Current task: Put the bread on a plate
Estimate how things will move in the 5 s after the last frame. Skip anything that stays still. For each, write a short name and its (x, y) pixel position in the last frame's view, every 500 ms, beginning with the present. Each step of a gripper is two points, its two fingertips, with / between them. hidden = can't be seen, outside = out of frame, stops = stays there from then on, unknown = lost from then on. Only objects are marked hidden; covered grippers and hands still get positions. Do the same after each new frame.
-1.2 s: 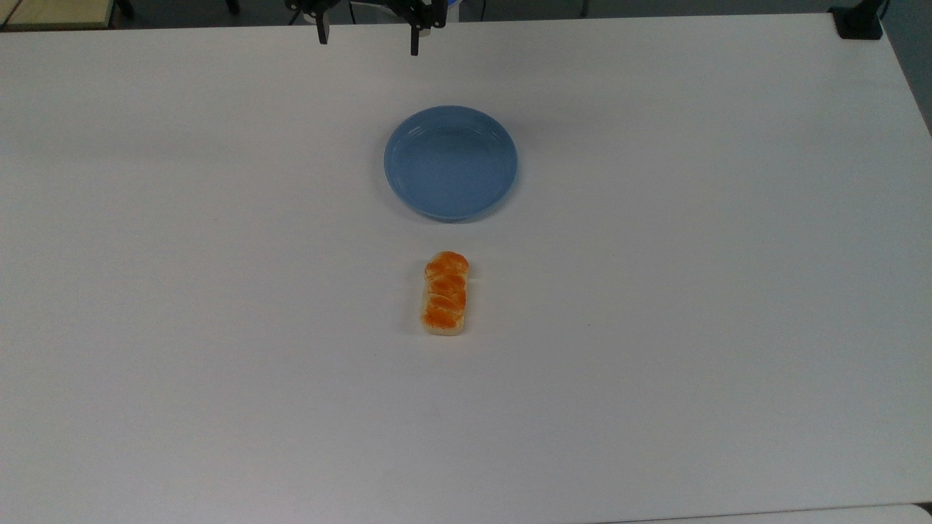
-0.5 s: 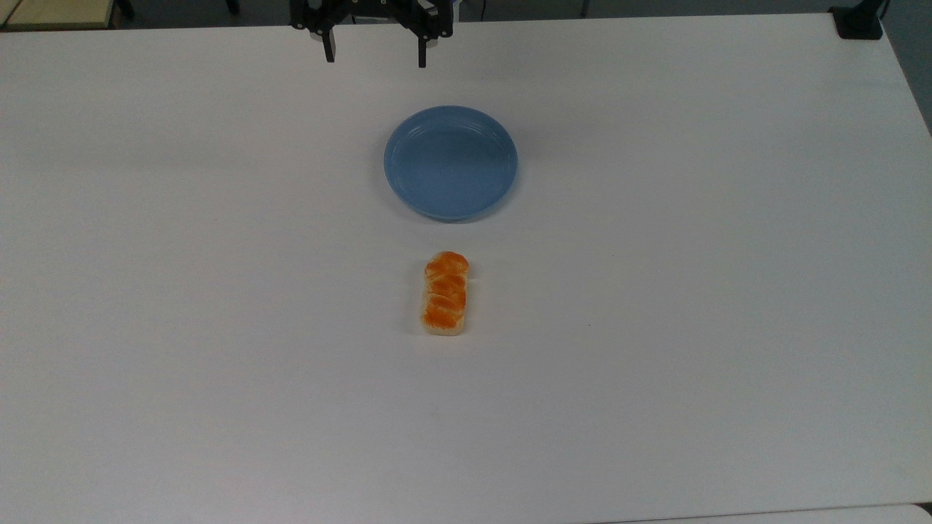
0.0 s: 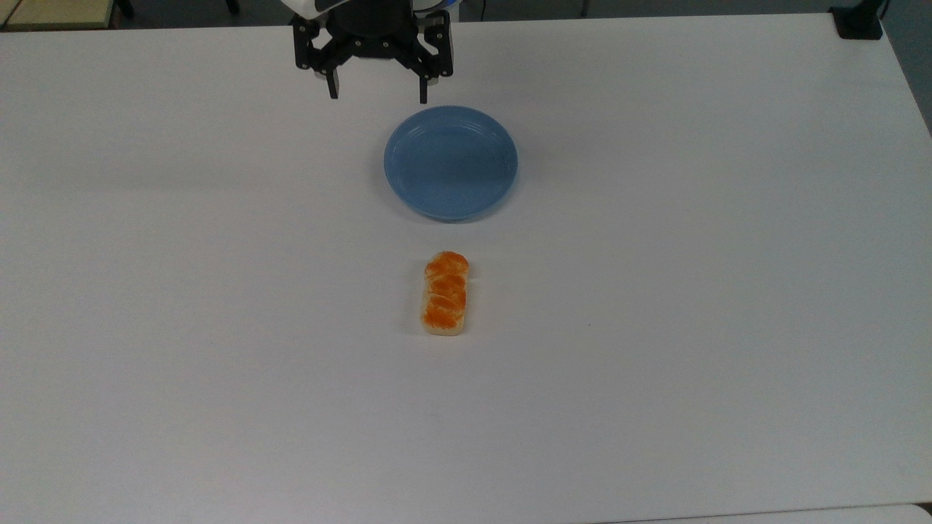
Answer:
orange toasted bread roll: (446, 294) (446, 294) (446, 294) (446, 294) (444, 291) (439, 268) (429, 190) (432, 159) (441, 161) stops
gripper: (337, 89)/(417, 93) (348, 158)/(425, 161) (379, 264)/(448, 267) (409, 293)/(473, 298) (425, 305)/(465, 309) (423, 289)/(455, 292) (412, 192)/(443, 194) (418, 171)/(447, 172) (431, 173)/(463, 174) (426, 175)/(471, 175) (408, 148)/(473, 150)

